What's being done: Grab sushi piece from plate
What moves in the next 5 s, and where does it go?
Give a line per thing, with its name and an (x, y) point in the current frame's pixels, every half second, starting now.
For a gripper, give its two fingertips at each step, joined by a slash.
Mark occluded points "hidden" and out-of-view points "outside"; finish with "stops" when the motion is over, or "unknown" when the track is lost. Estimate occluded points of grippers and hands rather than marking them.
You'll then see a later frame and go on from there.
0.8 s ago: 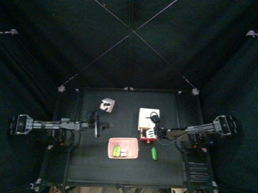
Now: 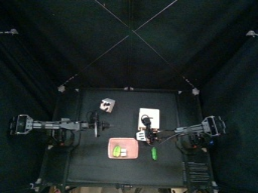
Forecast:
right gripper: (137, 139)/(137, 134) (129, 147)/(127, 141) (123, 152)/(123, 147) (121, 156)/(122, 150) (121, 156)/(123, 150) (120, 156)/(123, 150) (120, 155)/(123, 150) (120, 155)/(123, 149) (119, 155)/(122, 149) stops

